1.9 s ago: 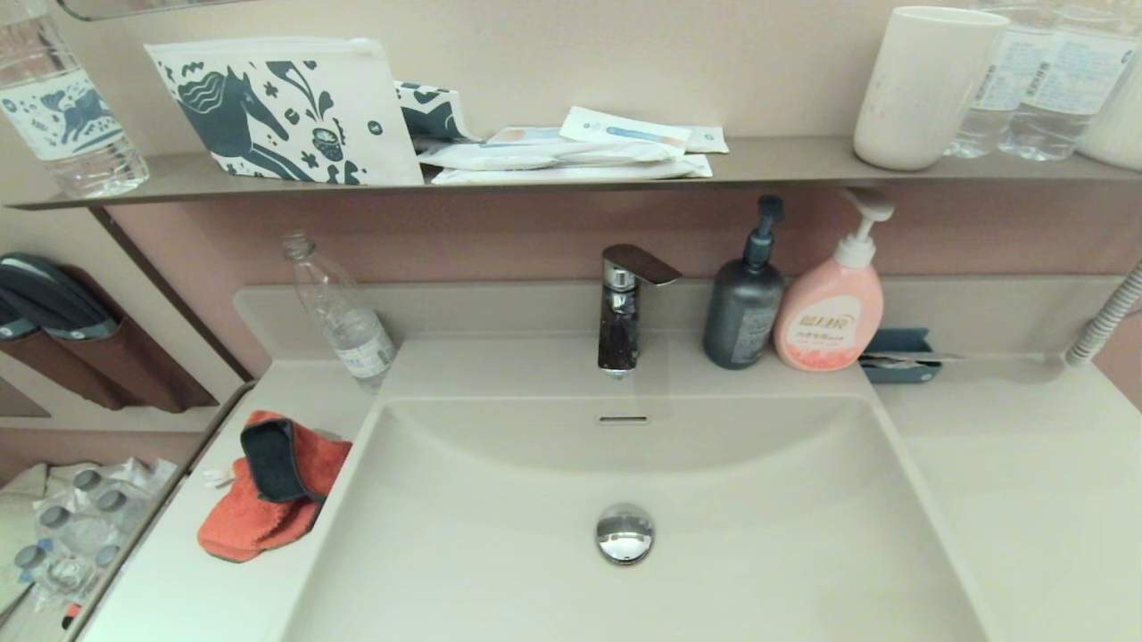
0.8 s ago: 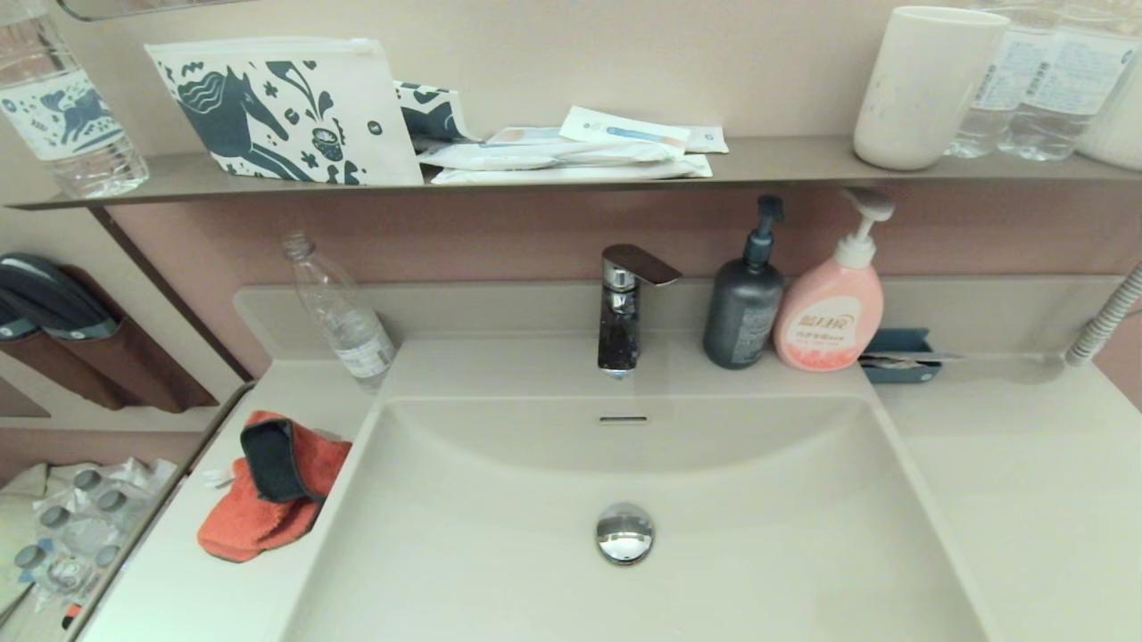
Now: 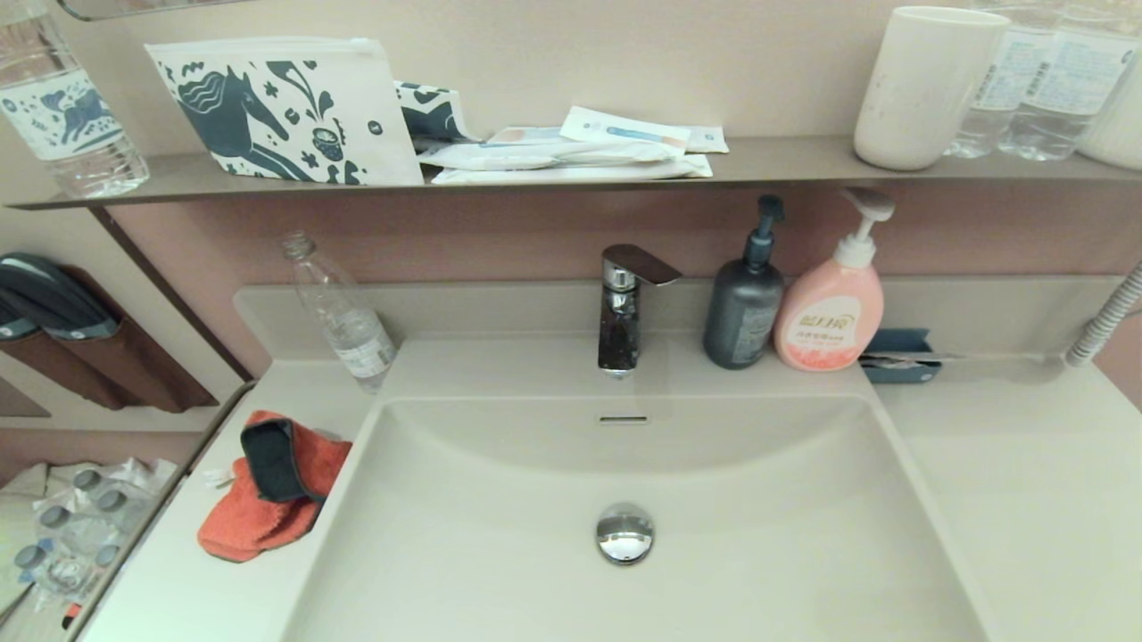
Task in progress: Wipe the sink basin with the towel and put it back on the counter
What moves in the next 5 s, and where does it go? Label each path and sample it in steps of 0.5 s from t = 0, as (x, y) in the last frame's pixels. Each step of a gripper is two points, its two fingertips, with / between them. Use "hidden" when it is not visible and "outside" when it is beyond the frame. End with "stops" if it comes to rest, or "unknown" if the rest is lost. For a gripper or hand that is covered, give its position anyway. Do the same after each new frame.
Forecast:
robot's right gripper: outside outside (1117, 559)/(1118, 558) (1019, 500)/(1020, 499) (875, 463)/(877, 462) (789, 453)/(791, 452) (690, 386)/(691, 386) (667, 319)/(669, 318) (658, 276)/(660, 276) (653, 248)/(655, 248) (659, 234)/(660, 234)

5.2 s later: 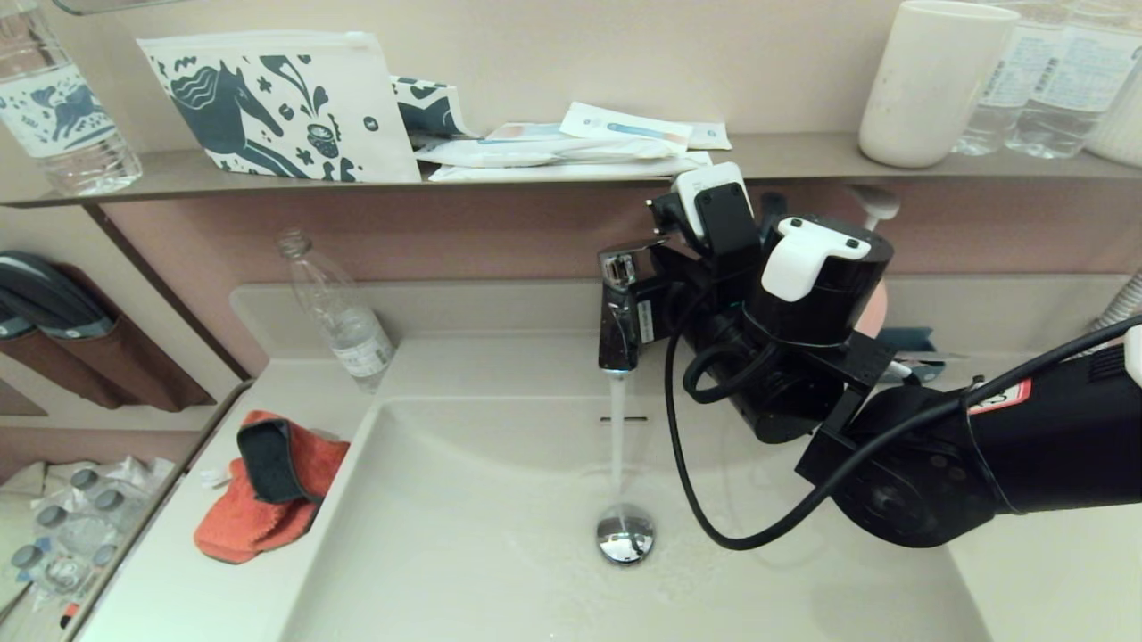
robot's right gripper: (661, 240)/(663, 240) (674, 230)/(676, 230) (662, 206)/(664, 206) (648, 232)/(650, 231) (660, 264)/(661, 264) (685, 288)/(686, 287) (749, 294)/(751, 293) (960, 301)/(962, 300) outside outside outside

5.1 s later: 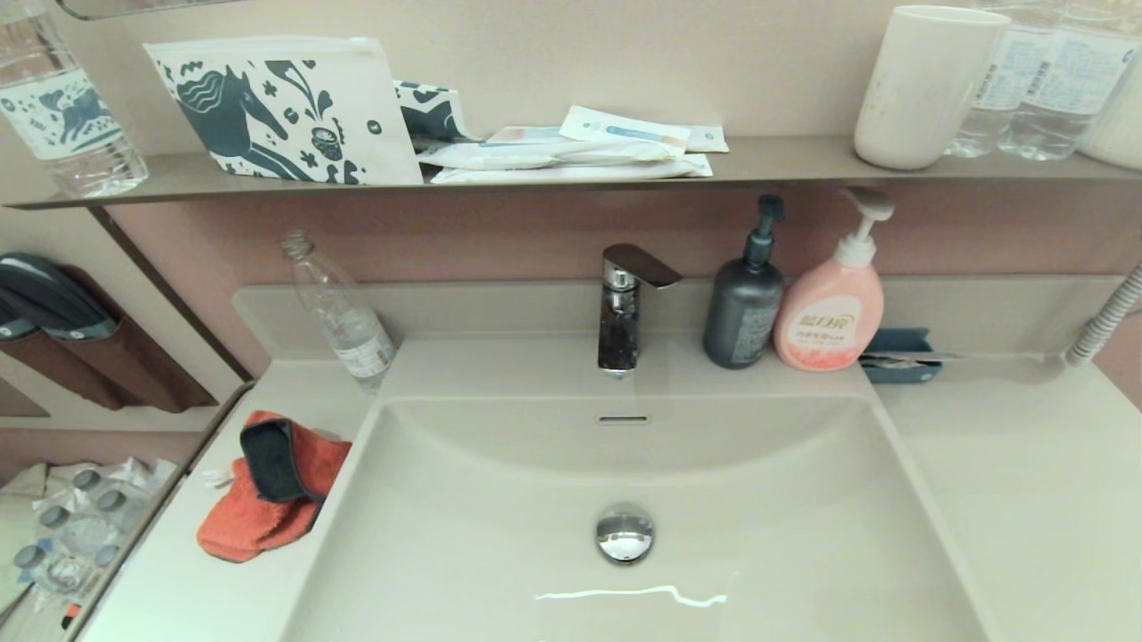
robot's left gripper: outside outside outside outside outside outside outside outside (163, 554)/(165, 554) (265, 496)/(266, 496) (284, 493)/(285, 493)

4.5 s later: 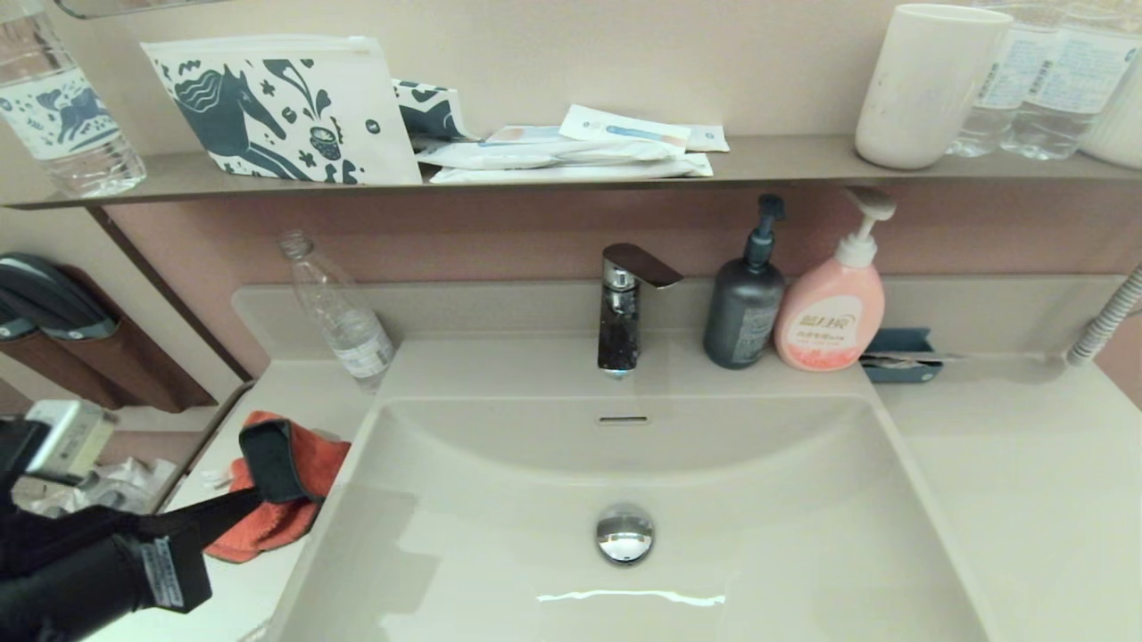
orange and black towel: (271, 485) (271, 485) (271, 485) (271, 485) (271, 485) (272, 486) (273, 488) (273, 489) (254, 474) (224, 469) (220, 478)
robot's left gripper: (261, 496)/(263, 496) (283, 495)/(284, 495) (276, 476)/(304, 480) (194, 470)/(265, 476) (186, 491)/(263, 502) (208, 485)/(283, 497) (221, 474)/(294, 487) (257, 483)/(290, 487) (249, 457)/(251, 458) (218, 453)/(221, 453) (194, 460)/(197, 460)

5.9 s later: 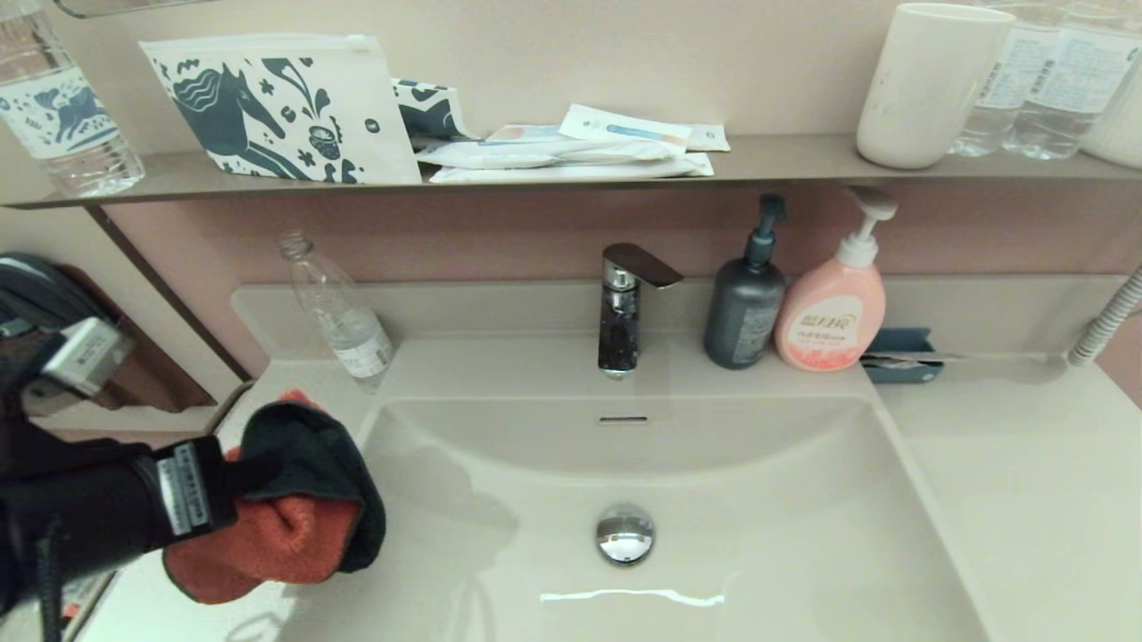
orange and black towel: (282, 501) (401, 534) (521, 567) hidden hidden hidden hidden (758, 615) hidden hidden hidden
robot's left gripper: (270, 469)/(274, 468) (375, 507)/(378, 506) (523, 529)/(527, 528) (646, 556)/(650, 556) (747, 600)/(751, 600) (801, 604)/(805, 604) (784, 619)/(788, 619) outside outside outside outside

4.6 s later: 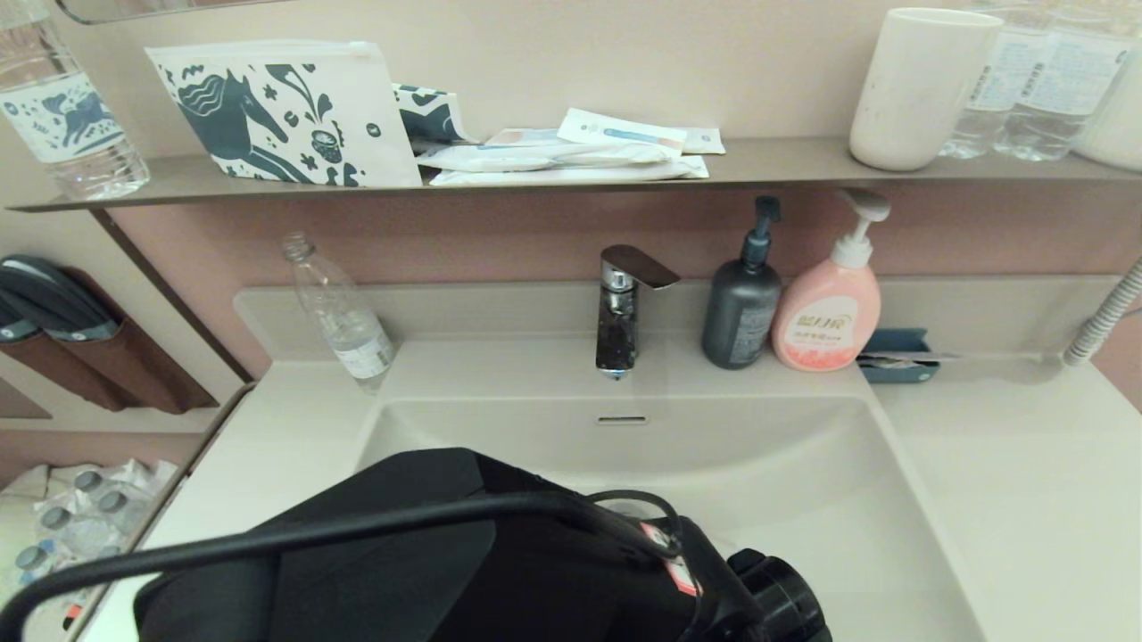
orange and black towel: hidden hidden hidden hidden hidden (503, 587) (518, 542) (533, 517) (553, 499) hidden (641, 501)
robot's left gripper: outside outside outside outside (478, 622)/(481, 622) (481, 574)/(484, 575) (501, 540)/(503, 541) (522, 504)/(524, 504) (555, 487)/(557, 488) (602, 491)/(605, 491) (636, 487)/(638, 487)

